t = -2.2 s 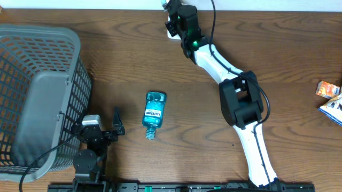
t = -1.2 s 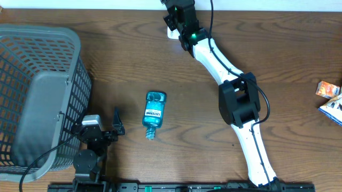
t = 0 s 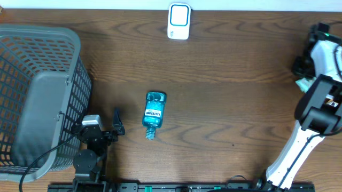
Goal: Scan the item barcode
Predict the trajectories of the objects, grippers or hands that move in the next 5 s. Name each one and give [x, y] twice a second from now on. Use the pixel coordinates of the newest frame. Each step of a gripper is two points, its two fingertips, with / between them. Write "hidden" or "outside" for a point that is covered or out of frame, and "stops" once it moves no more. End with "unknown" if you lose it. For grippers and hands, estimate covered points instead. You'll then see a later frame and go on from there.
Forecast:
blue Listerine mouthwash bottle: [154, 112] [154, 112] [154, 112] [154, 112] [154, 112] [154, 112] [155, 111] [164, 109] [186, 102] [189, 101] [189, 101]
robot's right gripper: [304, 77]/[310, 79] [285, 36]/[304, 54] [212, 52]/[235, 68] [153, 85]/[179, 88] [139, 108]/[163, 107] [136, 119]/[160, 113] [145, 115]/[159, 113] [161, 116]/[175, 114] [182, 107]/[201, 104] [180, 108]/[203, 104] [180, 105]/[204, 100]

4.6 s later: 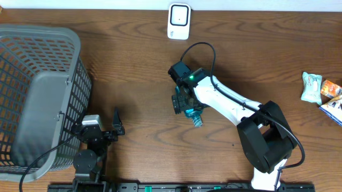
blue Listerine mouthwash bottle: [189, 101] [189, 101] [190, 101] [193, 100] [193, 100] [190, 99] [186, 98] [186, 97] [191, 96] [192, 94] [194, 93]
robot's right gripper: [180, 108]/[203, 103] [180, 104]/[204, 99] [182, 102]/[205, 97] [187, 97]/[204, 93] [195, 96]/[201, 95] [177, 100]/[181, 98] [176, 101]/[180, 99] [184, 96]/[189, 94] [185, 94]/[197, 89] [185, 90]/[196, 86] [181, 86]/[192, 82]

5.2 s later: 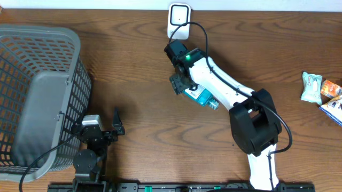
blue Listerine mouthwash bottle: [195, 92] [196, 91] [197, 90] [198, 88] [199, 86] [198, 83] [197, 83] [196, 82] [187, 88] [162, 97] [157, 99]
robot's right gripper: [179, 87]/[196, 80] [189, 91]/[202, 83] [192, 91]/[195, 89] [197, 85]/[203, 82] [194, 84]/[199, 81] [194, 81]/[200, 79] [193, 81]/[199, 79] [192, 80]/[196, 78] [187, 82]/[190, 81] [174, 84]/[174, 84] [159, 102]/[169, 93]

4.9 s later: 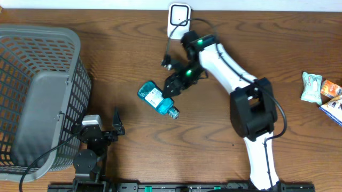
blue Listerine mouthwash bottle: [157, 99] [157, 99] [153, 98] [150, 97] [163, 81] [154, 92] [146, 102] [137, 103] stops
robot's right gripper: [163, 97]/[172, 90] [154, 111]/[168, 96] [164, 113]/[170, 107] [163, 111]/[166, 108] [172, 99]/[177, 96] [169, 100]/[174, 98] [161, 106]/[164, 103] [172, 107]/[174, 104] [155, 110]/[168, 89] [147, 104]/[149, 80] [142, 109]/[143, 86]

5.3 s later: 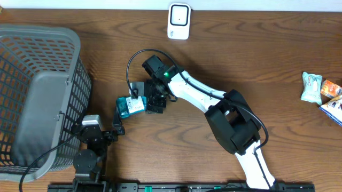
blue Listerine mouthwash bottle: [137, 103] [138, 102] [138, 102] [138, 102] [140, 100] [156, 96] [186, 94] [190, 91] [191, 90] [190, 90] [192, 82]
robot's right gripper: [147, 112]/[148, 94] [178, 105]/[180, 92] [161, 98]/[165, 77] [134, 110]/[133, 88] [136, 107]/[137, 92] [152, 105]/[154, 92] [188, 97]/[195, 87] [181, 87]/[197, 74] [190, 95]/[206, 87] [192, 101]/[197, 98] [195, 87]/[200, 85]

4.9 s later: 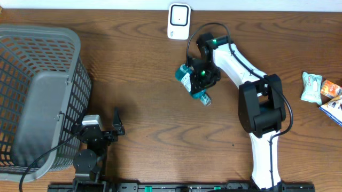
blue Listerine mouthwash bottle: [191, 84] [192, 76] [193, 77] [194, 79] [187, 89] [175, 98] [176, 81] [183, 77] [188, 74] [183, 79] [174, 87]
robot's right gripper: [194, 92]/[199, 89] [192, 83]/[202, 79] [191, 87]/[203, 82] [195, 89]/[202, 87] [183, 105]/[188, 102] [175, 111]/[179, 109] [180, 83]/[186, 81] [185, 80]/[195, 76] [193, 84]/[195, 83] [182, 89]/[186, 87] [174, 98]/[176, 96]

